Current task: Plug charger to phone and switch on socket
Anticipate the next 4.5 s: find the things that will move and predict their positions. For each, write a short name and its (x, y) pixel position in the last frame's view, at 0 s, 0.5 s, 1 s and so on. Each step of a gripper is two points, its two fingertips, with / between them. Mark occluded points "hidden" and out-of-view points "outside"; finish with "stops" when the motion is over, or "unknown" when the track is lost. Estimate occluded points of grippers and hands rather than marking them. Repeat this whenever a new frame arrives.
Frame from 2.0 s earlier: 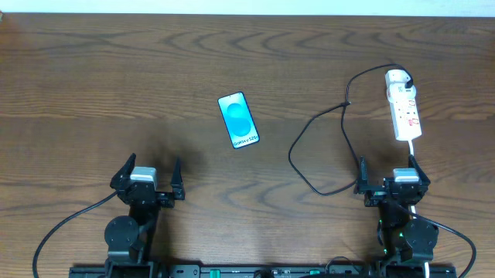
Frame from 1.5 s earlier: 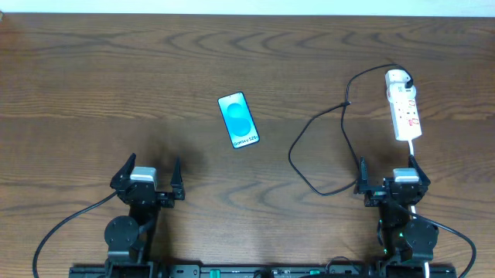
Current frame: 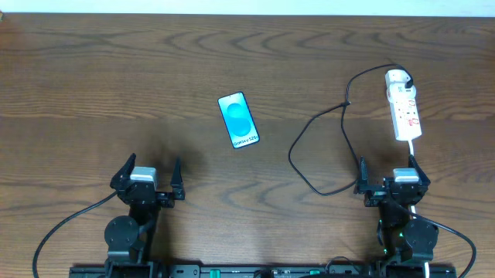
robot's left gripper: (136, 157)/(177, 160) (136, 157)/(177, 160) (136, 157)/(177, 160) (136, 157)/(177, 160) (136, 157)/(177, 160) (139, 148)/(181, 156) (137, 139)/(181, 150) (174, 110)/(209, 129) (182, 117)/(211, 122) (180, 95)/(220, 89)

